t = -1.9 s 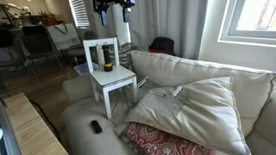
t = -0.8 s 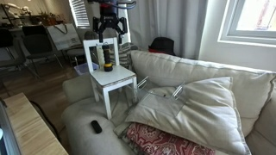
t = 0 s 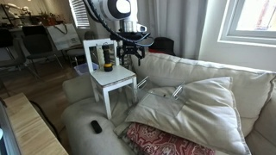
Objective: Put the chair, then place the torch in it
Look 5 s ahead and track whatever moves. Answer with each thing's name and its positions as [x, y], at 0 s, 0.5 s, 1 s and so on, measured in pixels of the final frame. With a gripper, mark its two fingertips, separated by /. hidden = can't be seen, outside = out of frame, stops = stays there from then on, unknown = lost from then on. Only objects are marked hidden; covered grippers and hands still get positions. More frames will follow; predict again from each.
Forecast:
clear plastic box: [160, 97] [160, 97] [160, 97] [160, 97] [160, 97] [160, 97] [161, 97] [163, 97] [165, 95] [168, 90] [170, 88]
gripper: [139, 65]/[124, 65] [140, 64]/[125, 64] [142, 67]/[128, 67] [145, 77]/[132, 76] [147, 85]/[134, 84] [150, 88]/[138, 86] [149, 90]/[142, 89] [147, 91]/[146, 90] [148, 88]/[146, 88] [148, 84]/[147, 84] [148, 72]/[146, 73]

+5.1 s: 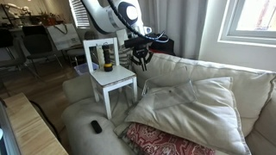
clear plastic box: [170, 88] [170, 88] [170, 88] [170, 88] [170, 88] [171, 88] [171, 87] [170, 84] [165, 83] [161, 82] [152, 79]
gripper: [146, 70]/[144, 71] [143, 71]/[138, 73] [146, 83]/[133, 85] [149, 85]/[137, 88] [149, 90]/[144, 91] [150, 92]/[147, 92] [150, 91]/[148, 92] [150, 85]/[148, 85] [145, 76]/[143, 76] [143, 73]/[141, 73] [141, 67]/[139, 68]

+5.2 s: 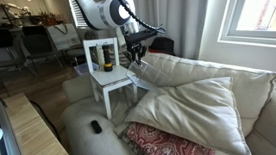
clear plastic box: [149, 77] [137, 74] [136, 68] [133, 59] [125, 59] [122, 61] [118, 64] [116, 65] [114, 65] [113, 66] [116, 70]
gripper: [140, 64]/[138, 65] [136, 58]/[134, 59] [134, 51]/[133, 52] [132, 41]/[130, 42] [125, 41]/[124, 42] [117, 45]/[116, 47] [105, 56]/[103, 57] [102, 59]/[101, 59] [103, 57]/[99, 59] [108, 54]/[97, 57] [111, 49]/[99, 54]

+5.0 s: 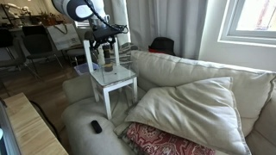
black and yellow torch: [107, 58] [107, 58] [107, 58] [107, 58] [107, 58] [108, 58] [109, 56] [111, 50] [115, 42] stops
gripper: [111, 49]/[99, 54] [113, 48]/[101, 52] [111, 45]/[99, 46] [112, 48]/[101, 49] [112, 50]/[101, 49] [112, 50]/[102, 50] [110, 50]/[103, 49] [113, 43]/[107, 42] [118, 32]/[110, 31] [121, 34]/[114, 33] [122, 36]/[114, 34]

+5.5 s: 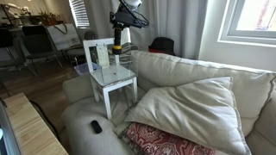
clear plastic box: [116, 70] [116, 70] [116, 70] [116, 70] [119, 69] [121, 69] [125, 68] [125, 68] [125, 68] [123, 68] [118, 67]
black and yellow torch: [117, 40] [115, 51] [110, 60] [111, 63] [116, 63] [122, 64] [129, 65] [129, 65] [128, 65] [126, 65] [121, 64]
gripper: [121, 30]/[113, 29] [119, 40]/[111, 38] [114, 51]/[106, 49] [115, 54]/[107, 52] [119, 53]/[111, 52] [125, 53]/[112, 52] [125, 54]/[112, 53] [120, 60]/[107, 59] [113, 63]/[103, 64] [107, 66]/[104, 66] [102, 66]/[101, 66]

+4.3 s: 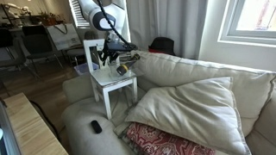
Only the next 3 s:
clear plastic box: [125, 68] [119, 68] stops
black and yellow torch: [128, 65] [122, 65] [120, 64] stops
gripper: [109, 65]/[104, 66] [103, 66]/[102, 66] [101, 66]/[100, 66] [104, 63]/[98, 63] [112, 45]/[98, 44] [117, 27]/[102, 23] [120, 14]/[104, 10]

